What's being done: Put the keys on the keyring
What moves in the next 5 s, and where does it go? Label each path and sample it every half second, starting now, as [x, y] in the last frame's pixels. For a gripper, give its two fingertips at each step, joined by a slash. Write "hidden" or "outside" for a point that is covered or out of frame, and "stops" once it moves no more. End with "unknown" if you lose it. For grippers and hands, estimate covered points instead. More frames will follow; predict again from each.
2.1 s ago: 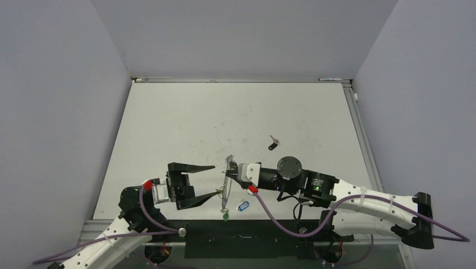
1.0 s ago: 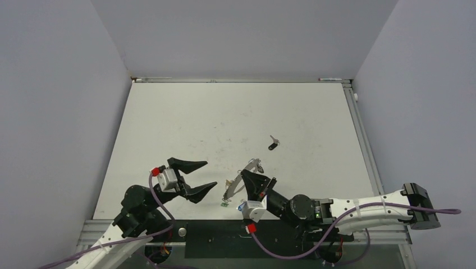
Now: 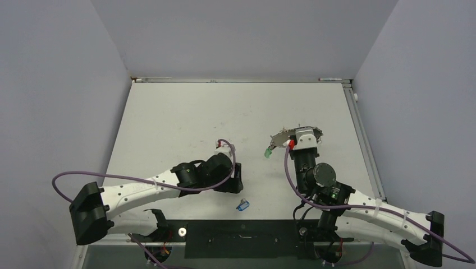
large metal keyring with tagged keys: [296, 138] [300, 139] [305, 139] [305, 139] [304, 139] [303, 139] [300, 139] [295, 139] [281, 147] [259, 161] [247, 176]
key with blue tag: [243, 205] [243, 205] [243, 205] [244, 205] [248, 203] [251, 198] [248, 192] [240, 185] [229, 173] [219, 162] [220, 160]
robot's left gripper: [225, 184]/[241, 187] [240, 197]/[250, 195] [245, 200]/[257, 197] [239, 204]/[250, 201] [246, 201]/[249, 200] [250, 197]/[251, 196] [244, 192]/[245, 192] [236, 182]/[238, 182] [228, 166]/[229, 167] [217, 155]/[219, 156] [217, 153]/[218, 155]
robot's right gripper: [297, 128]/[300, 127] [302, 128]/[305, 128] [308, 128]/[310, 128] [307, 128]/[310, 128] [306, 128]/[309, 128] [305, 128]/[308, 128] [302, 128]/[305, 128] [297, 129]/[300, 129] [288, 135]/[290, 134] [263, 150]/[265, 147] [247, 168]/[248, 165]

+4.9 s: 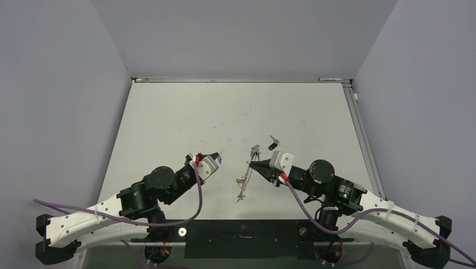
large metal keyring with tagged keys: [248, 173] [241, 183] [234, 193] [236, 189] [237, 185] [235, 188] [235, 185] [236, 191] [237, 188] [233, 191] [232, 192]
key with blue tag: [219, 159] [222, 163] [227, 168] [229, 176] [231, 180] stops
robot's left gripper: [217, 153]/[218, 154] [220, 160]/[221, 162] [224, 164]/[225, 165] [228, 174]/[228, 176] [229, 177]/[229, 179] stops
robot's right gripper: [249, 165]/[250, 162] [245, 172]/[245, 169] [238, 182]/[238, 179] [237, 182]/[237, 179] stops

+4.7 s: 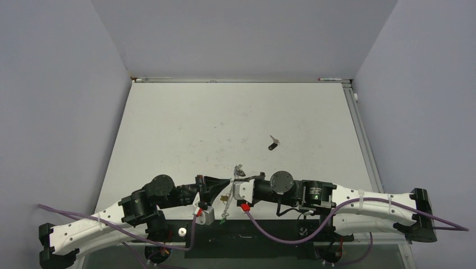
robot's right gripper: [234, 182]/[234, 180] [234, 182]/[234, 179] [236, 180]/[236, 177] [236, 180]/[237, 177] [236, 182]/[236, 179] [236, 181]/[236, 178] [234, 184]/[234, 181] [233, 187]/[233, 184] [233, 190]/[233, 187] [232, 192]/[232, 183] [230, 184]/[232, 170]

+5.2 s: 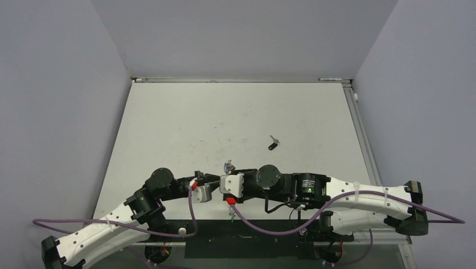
large metal keyring with tagged keys: [231, 189] [229, 187] [231, 187] [232, 185] [238, 177] [232, 185] [230, 185] [229, 183] [231, 173] [232, 171] [230, 176]
robot's left gripper: [230, 177]/[230, 179] [229, 177]/[230, 178] [229, 177]/[229, 178] [227, 174]/[228, 179] [222, 164]/[225, 176] [223, 172]/[224, 176] [224, 173]/[225, 177] [224, 173]/[224, 174] [223, 171]/[223, 173] [215, 164]/[219, 175] [210, 162]/[216, 177]
robot's right gripper: [227, 185]/[228, 175] [228, 180]/[228, 176] [226, 180]/[227, 175] [228, 178]/[229, 175] [232, 168]/[233, 165] [226, 175]/[227, 172] [225, 175]/[225, 172] [224, 174]/[225, 171] [227, 163]/[228, 159] [228, 161]/[228, 158] [226, 167]/[226, 164]

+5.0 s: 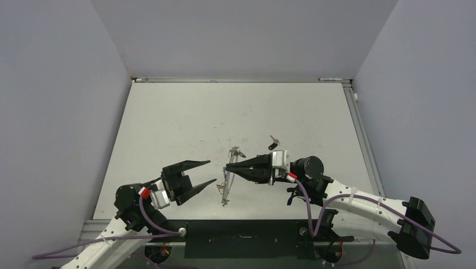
robot's left gripper: [210, 162]/[215, 177] [217, 167]/[220, 182] [219, 170]/[221, 179] [221, 173]/[222, 175] [221, 165]/[221, 166] [225, 165]/[225, 167] [227, 169]/[228, 171] [228, 171]/[228, 173] [227, 171]/[228, 173] [227, 171]/[227, 173] [222, 161]/[227, 177]
robot's right gripper: [226, 167]/[226, 164] [223, 172]/[223, 169] [222, 175]/[222, 171] [220, 175]/[220, 172] [219, 169]/[220, 148] [223, 175]/[223, 159] [226, 182]/[225, 170] [229, 174]/[228, 164] [228, 175]/[227, 166] [228, 173]/[228, 169] [232, 171]/[232, 168]

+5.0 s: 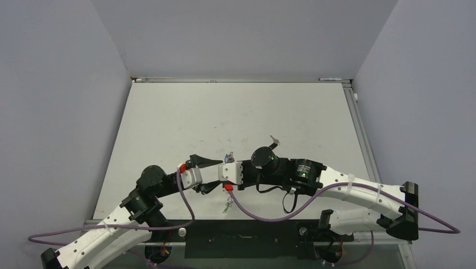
large metal keyring with tagged keys: [230, 181] [231, 175] [228, 177] [228, 177] [226, 174] [228, 168] [229, 180] [229, 184] [225, 187] stops
key with blue tag: hidden [228, 170] [225, 171] [221, 167] [221, 164] [224, 161] [225, 174] [224, 180] [222, 184] [222, 184] [222, 179]
robot's left gripper: [223, 162]/[228, 177] [221, 158]/[226, 173] [224, 166]/[225, 173] [224, 168]/[225, 170] [223, 165]/[223, 167] [223, 165]/[224, 171] [213, 165]/[217, 177] [221, 176]/[222, 185] [223, 176]/[224, 183] stops
robot's right gripper: [232, 171]/[232, 169] [231, 165]/[232, 162] [227, 169]/[228, 166] [225, 170]/[225, 167] [224, 165]/[225, 162] [227, 157]/[228, 154] [228, 170]/[229, 167] [228, 178]/[228, 175] [225, 181]/[225, 178] stops

